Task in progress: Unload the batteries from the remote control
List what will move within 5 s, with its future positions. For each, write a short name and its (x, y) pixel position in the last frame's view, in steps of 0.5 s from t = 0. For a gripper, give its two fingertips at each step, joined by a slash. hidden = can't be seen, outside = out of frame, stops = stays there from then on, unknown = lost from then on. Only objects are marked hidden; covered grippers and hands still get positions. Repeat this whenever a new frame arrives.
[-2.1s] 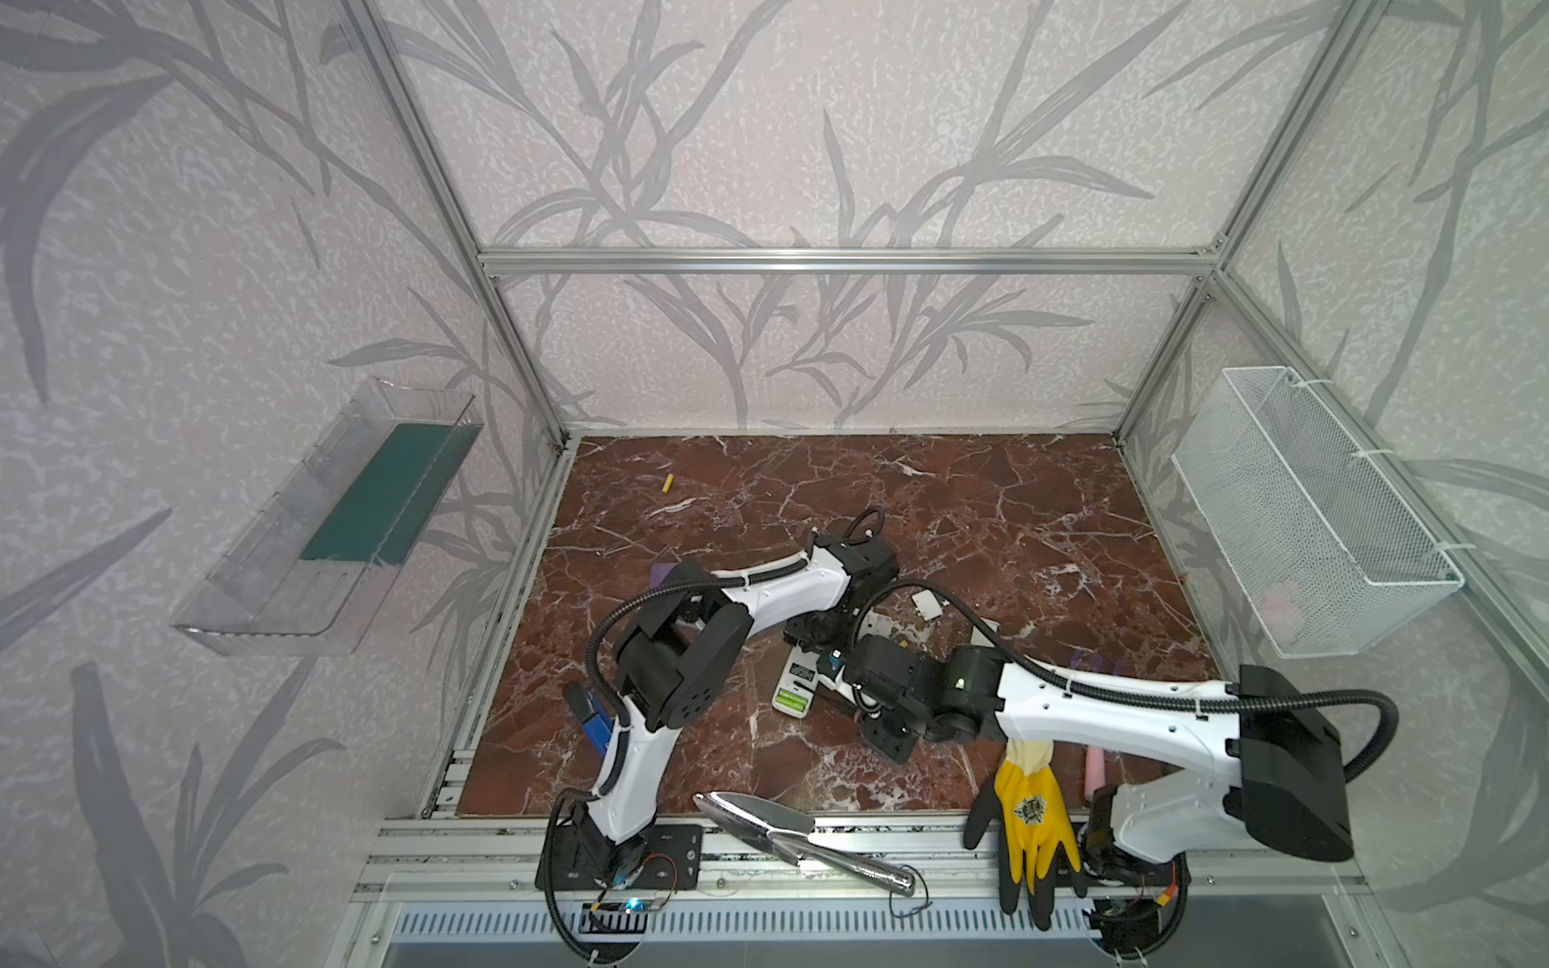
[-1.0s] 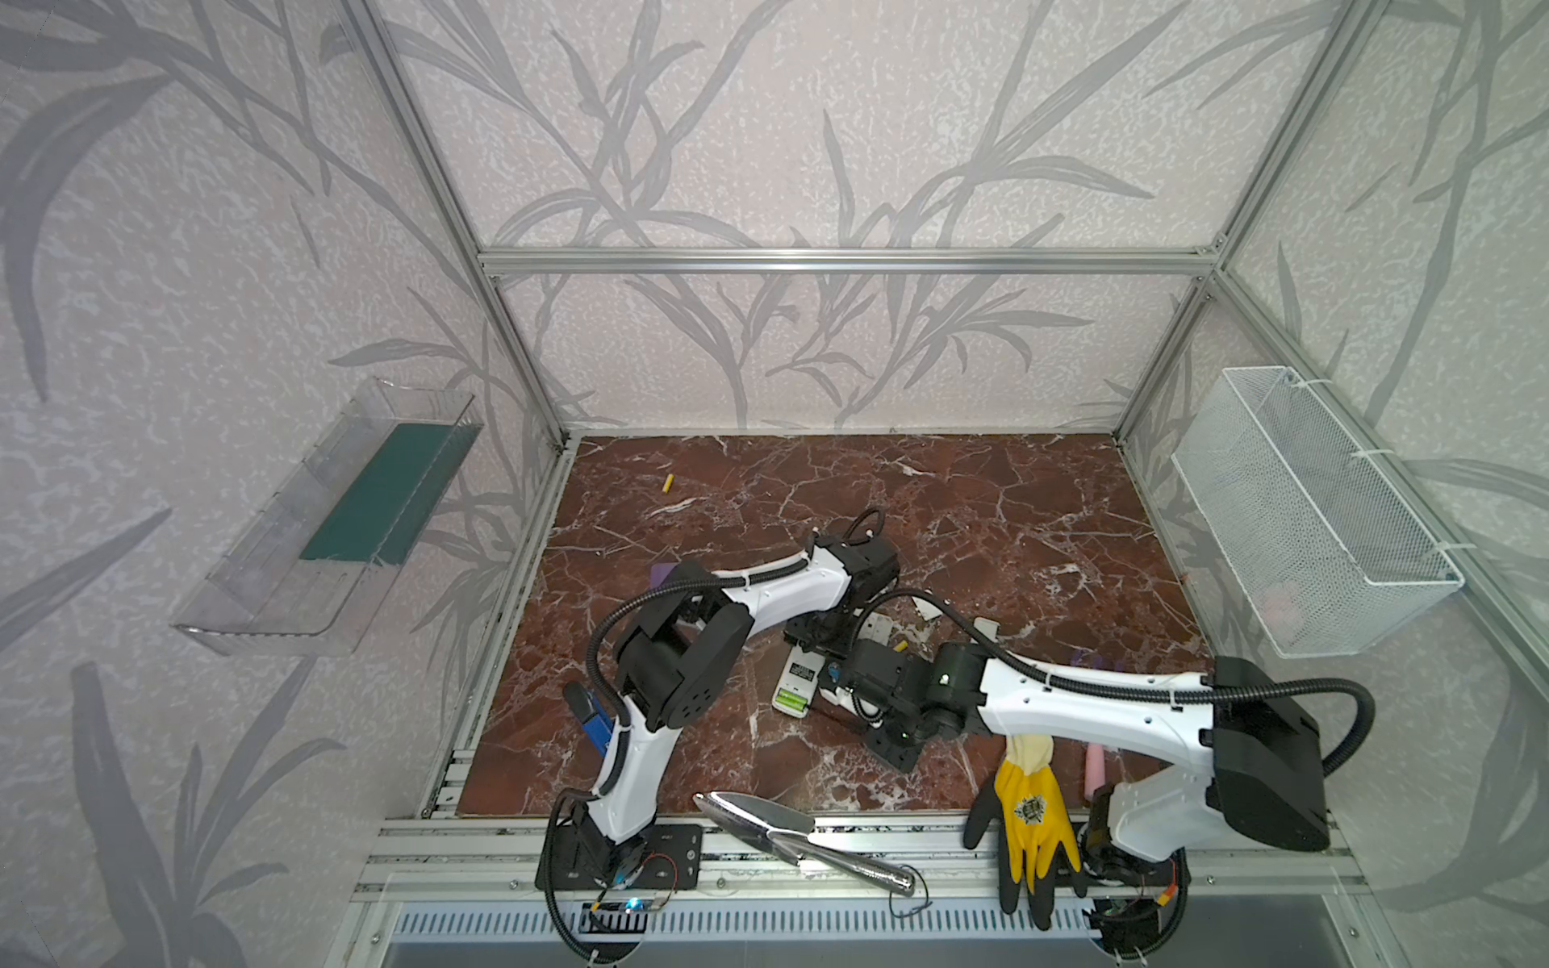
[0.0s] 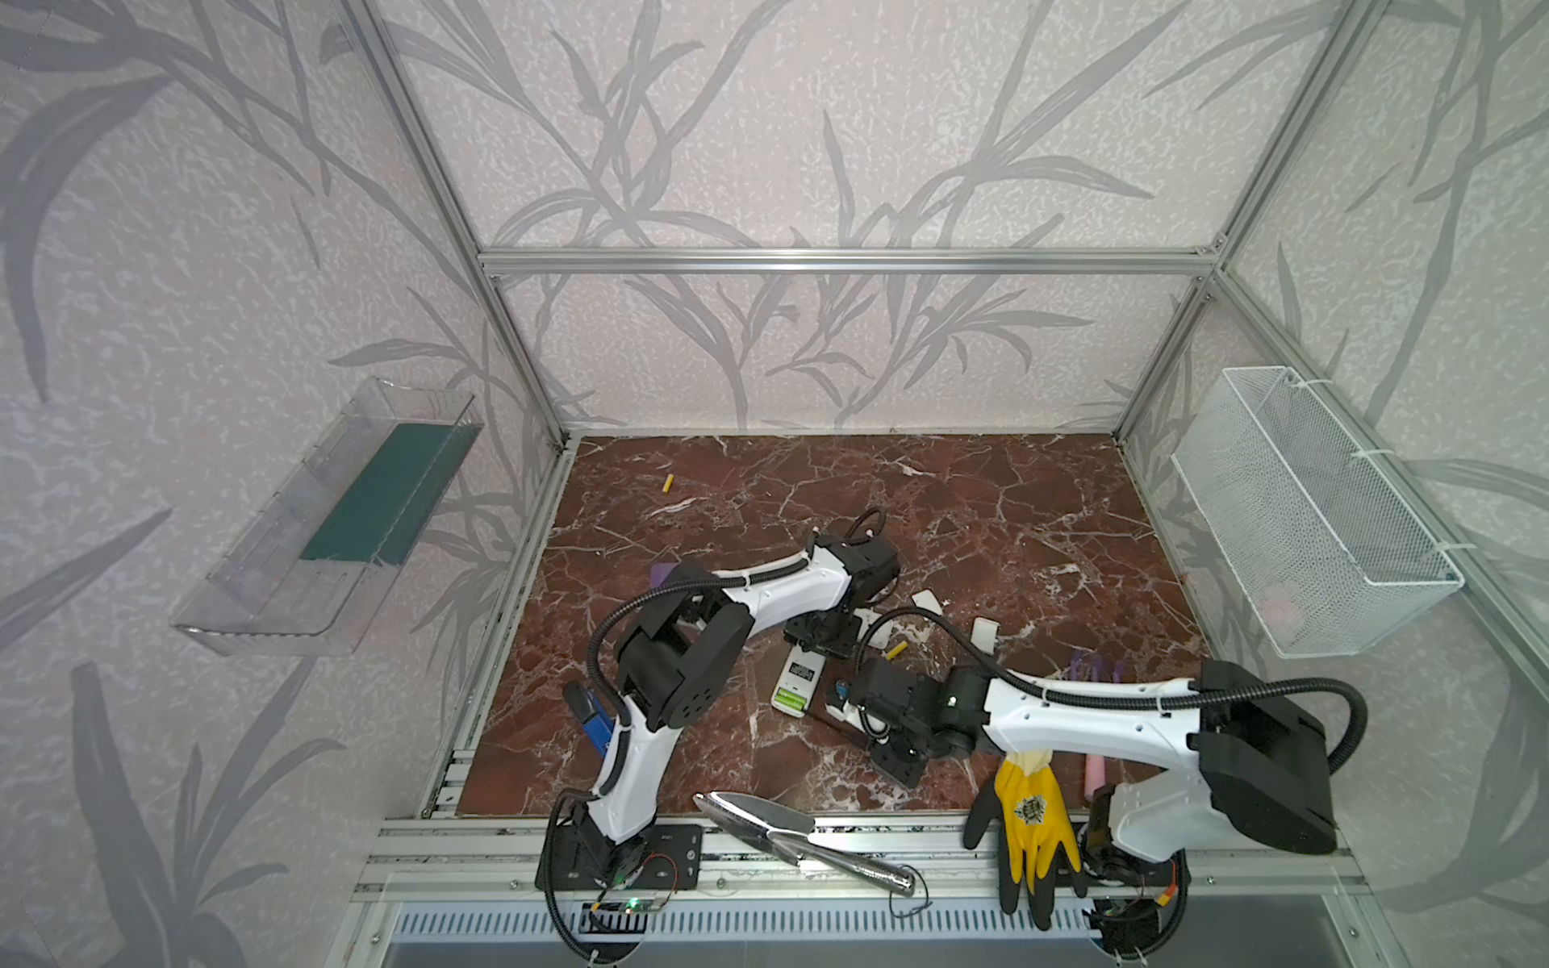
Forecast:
red-handled screwdriver: (852, 731) (852, 734) (852, 736) (855, 737) (860, 732) (873, 718) (896, 707) (898, 676) (889, 645) stops
robot's left gripper: (798, 650)/(826, 662) (798, 651)/(826, 663) (798, 651)/(826, 663) (799, 651)/(826, 663) (799, 650)/(826, 663) (811, 650)/(840, 660) (814, 633)/(869, 653) (794, 554)/(848, 571) (787, 592)/(813, 649) (823, 592)/(826, 660) (828, 631)/(826, 658)
robot's right gripper: (878, 759)/(884, 745) (875, 762)/(881, 749) (873, 761)/(880, 748) (872, 760)/(879, 747) (873, 757)/(879, 744) (885, 725)/(892, 712) (897, 721)/(905, 709) (911, 701)/(920, 690) (905, 669)/(913, 658) (895, 672)/(900, 659) (895, 673)/(898, 659)

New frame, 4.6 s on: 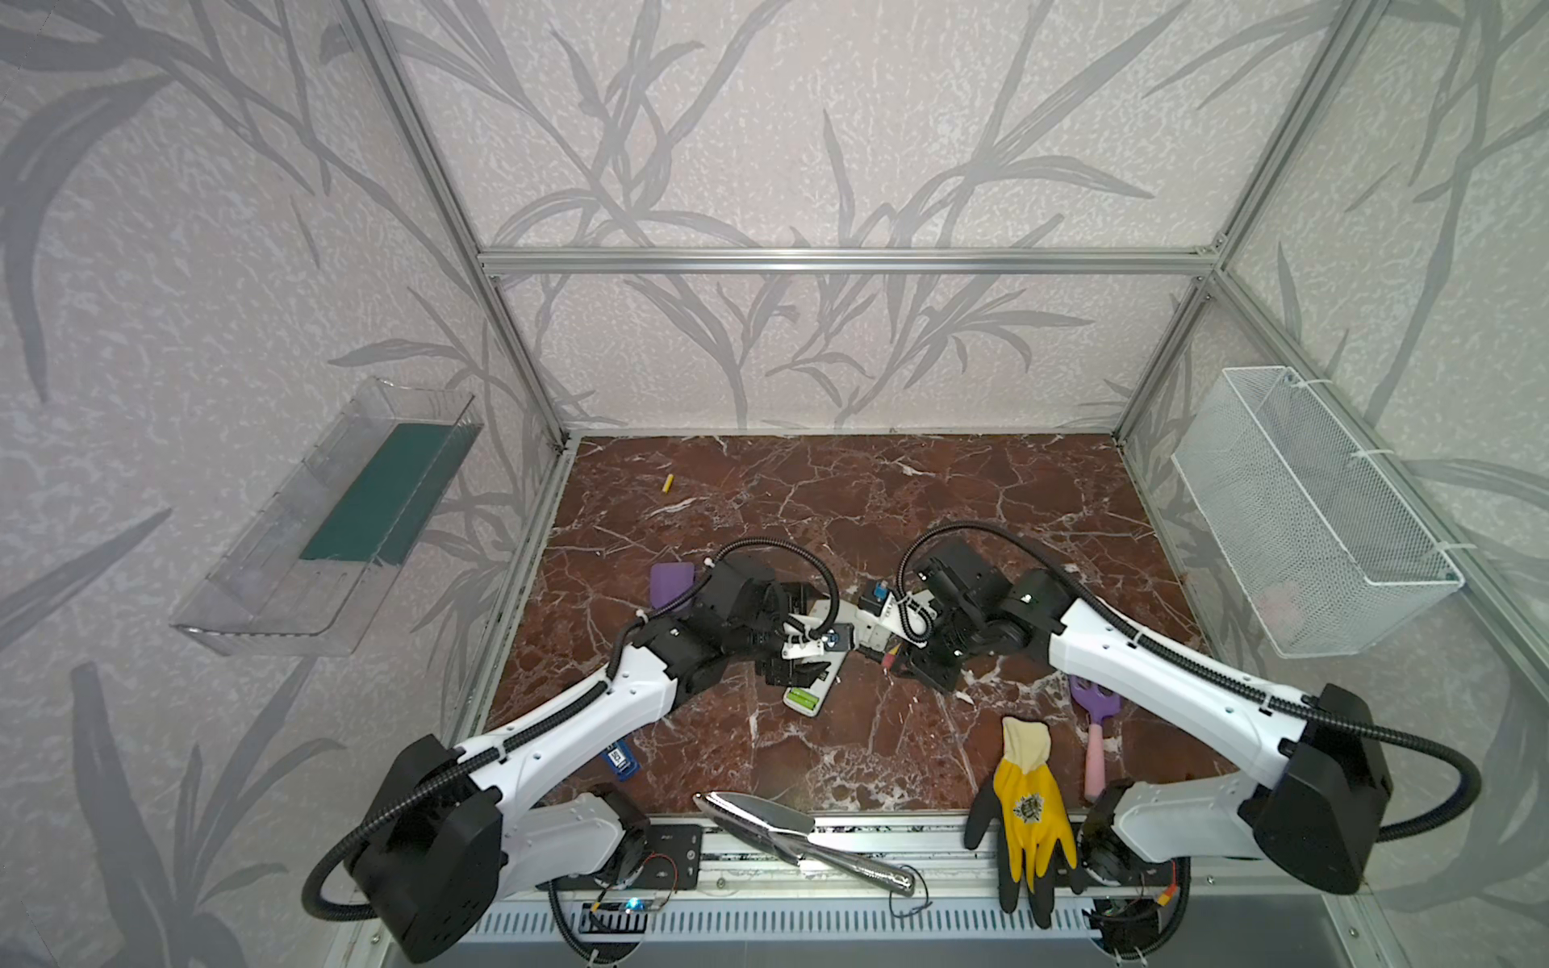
red-handled screwdriver: (891, 653) (888, 657) (886, 661) (881, 653) (876, 649) (876, 647) (876, 646) (879, 645) (880, 655) (883, 675) (888, 691)
robot's left gripper: (826, 599)/(826, 662) (828, 634)/(826, 655) (825, 647)/(825, 650) (824, 642)/(824, 644) (824, 643)/(824, 645) (832, 644)/(832, 646) (834, 643)/(834, 645) (829, 611)/(831, 655) (766, 525)/(808, 570) (791, 580)/(831, 617) (800, 626)/(839, 667)
robot's right gripper: (894, 672)/(899, 659) (895, 673)/(898, 659) (893, 670)/(896, 656) (892, 673)/(899, 645) (908, 667)/(917, 629) (902, 662)/(911, 627) (900, 656)/(905, 633) (902, 655)/(905, 641) (914, 655)/(918, 640) (910, 692)/(913, 676) (917, 707)/(922, 691)

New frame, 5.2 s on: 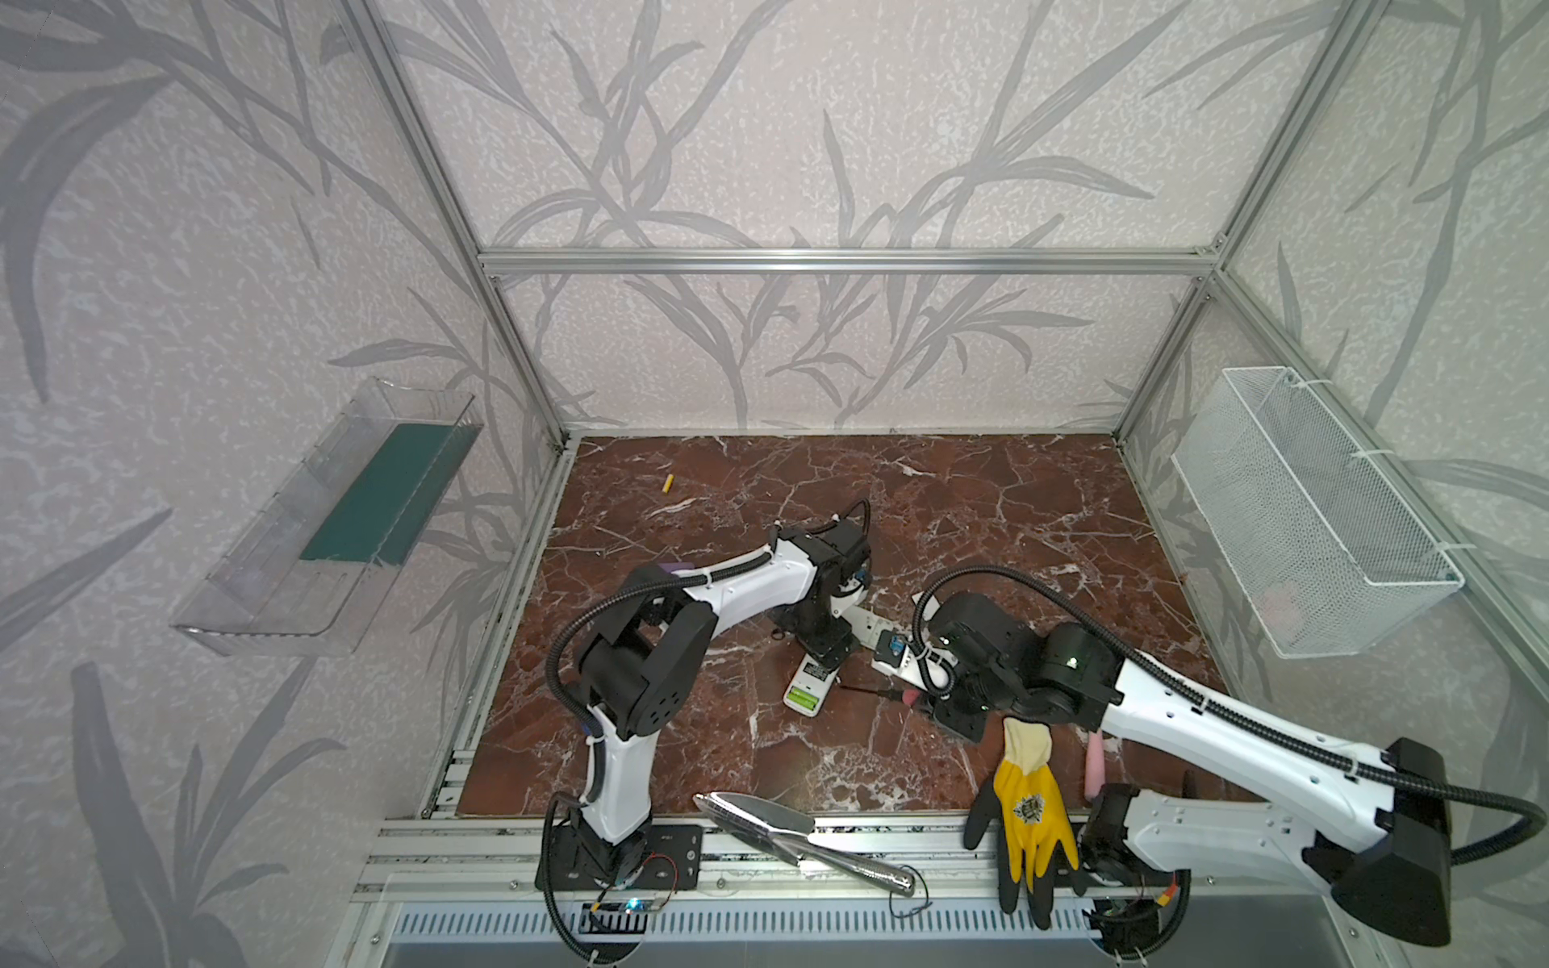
green battery: (801, 702) (796, 697) (796, 699) (799, 702) (799, 702) (799, 704) (799, 704) (796, 701) (804, 705) (826, 721) (837, 728)
red-handled screwdriver: (888, 695) (874, 707) (864, 710) (857, 711) (852, 709) (842, 707) (838, 704) (843, 708) (840, 706) (833, 700) (832, 714)
robot's right gripper: (915, 708)/(919, 693) (898, 717)/(901, 701) (884, 720)/(886, 703) (880, 716)/(882, 700) (876, 712)/(878, 696) (872, 710)/(874, 694) (874, 714)/(876, 698) (884, 730)/(887, 714) (887, 736)/(891, 721) (859, 711)/(865, 696) (861, 746)/(865, 730)

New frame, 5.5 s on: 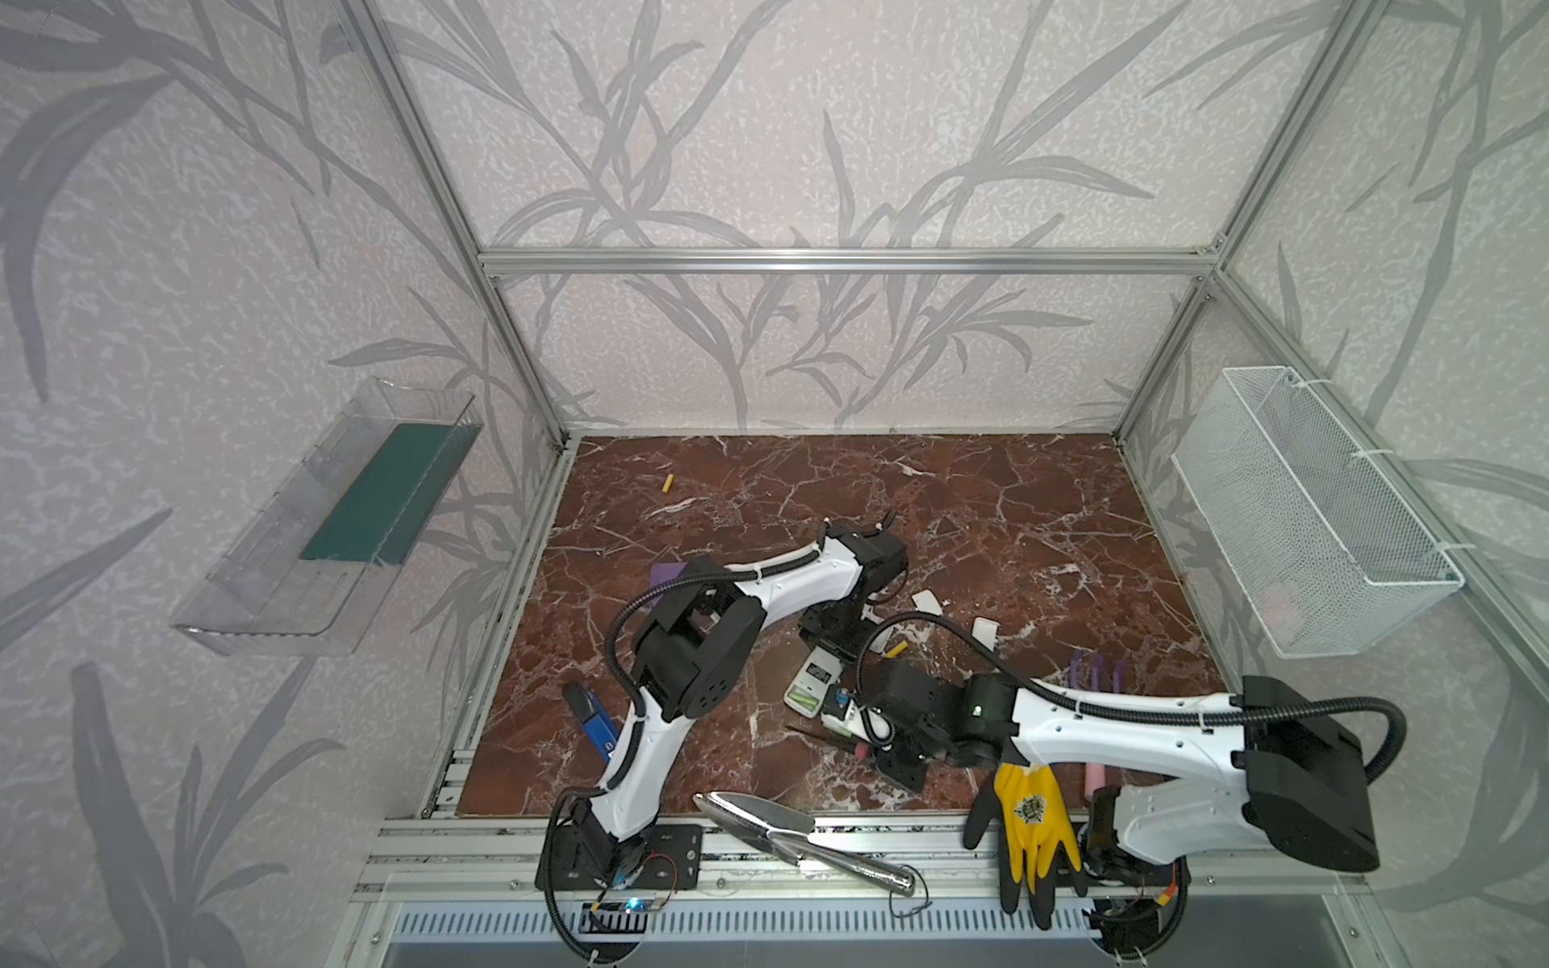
green battery: (804, 697) (804, 697) (804, 697) (804, 697) (804, 695) (798, 691) (796, 690) (797, 682) (800, 653) (791, 645) (785, 640)
red-handled screwdriver: (835, 743) (847, 716) (847, 716) (845, 714) (845, 712) (844, 710) (842, 709) (841, 708) (837, 699) (837, 689) (847, 686)
robot's left gripper: (817, 648)/(842, 664) (816, 648)/(842, 663) (816, 647)/(841, 663) (814, 647)/(841, 662) (806, 648)/(834, 658) (795, 642)/(823, 651) (796, 641)/(824, 649) (797, 641)/(825, 649) (797, 641)/(825, 649) (792, 636)/(828, 647) (783, 627)/(824, 641)
robot's right gripper: (867, 765)/(871, 750) (877, 746)/(883, 732) (882, 746)/(888, 732) (869, 741)/(876, 727) (870, 738)/(877, 724) (873, 729)/(880, 715) (860, 731)/(866, 717) (863, 728)/(870, 714) (857, 722)/(864, 709) (855, 705)/(864, 692) (854, 703)/(862, 691)

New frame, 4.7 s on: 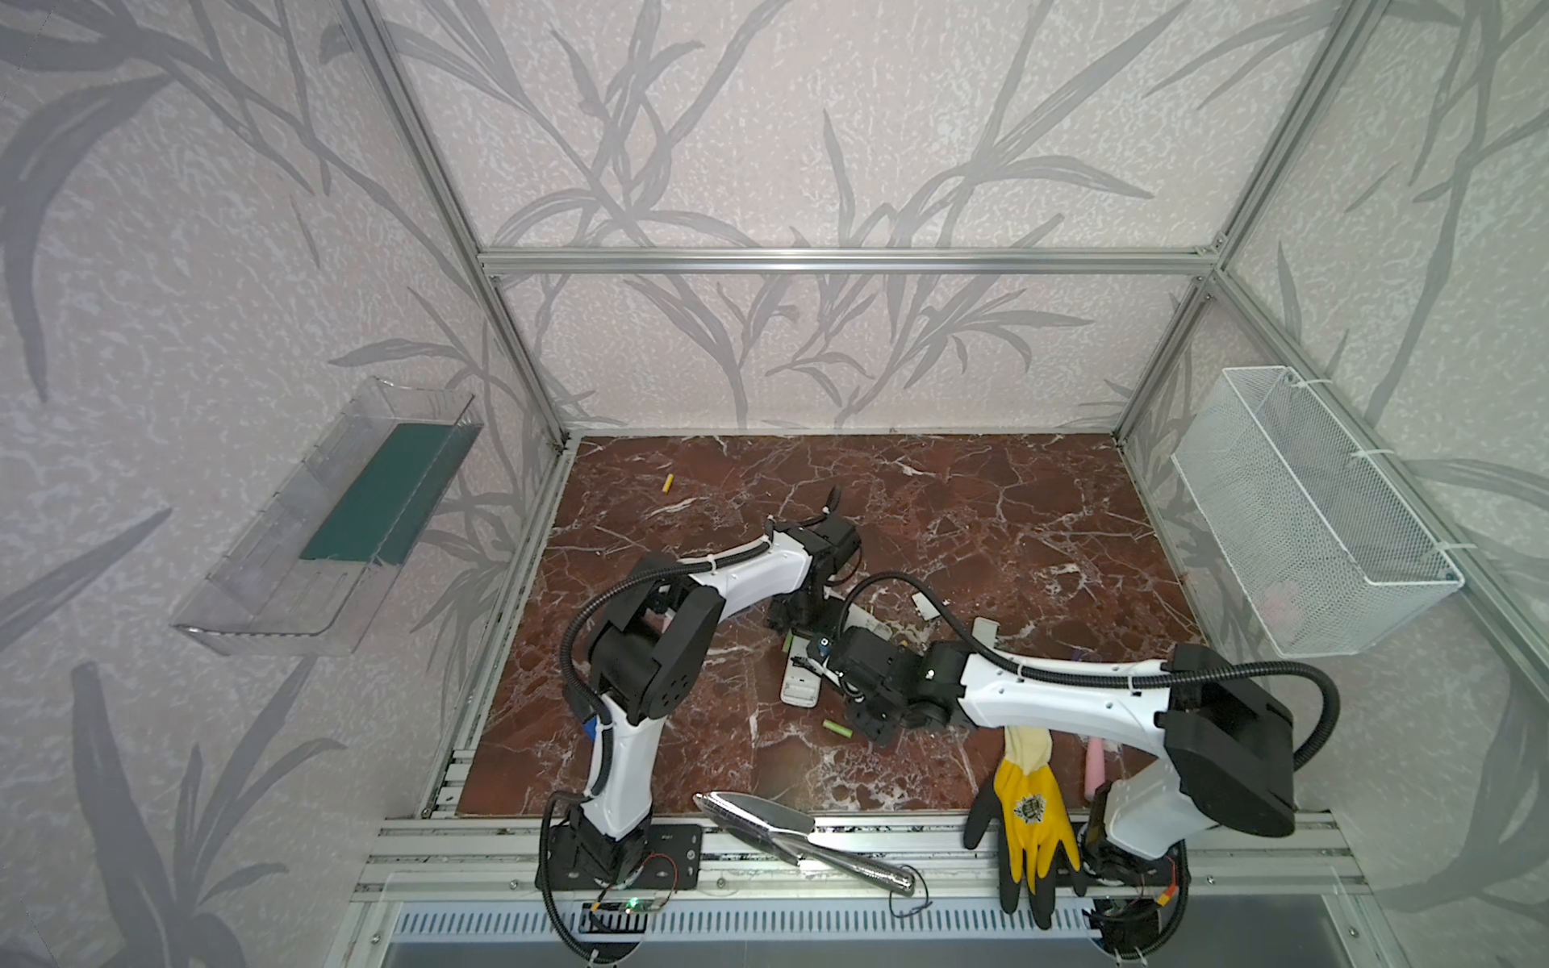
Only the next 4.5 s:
red-handled screwdriver: (837, 685) (853, 687) (868, 689) stops
robot's left gripper: (785, 629)/(827, 643) (780, 624)/(825, 640) (780, 610)/(827, 628) (781, 586)/(836, 606) (760, 553)/(819, 569) (661, 555)/(723, 557) (635, 565)/(695, 567) (610, 565)/(671, 560) stops
robot's right gripper: (855, 705)/(863, 693) (858, 704)/(866, 692) (885, 705)/(893, 694) (890, 718)/(900, 708) (890, 723)/(914, 700) (929, 618)/(985, 597) (989, 581)/(1046, 576) (986, 560)/(1042, 550) stops

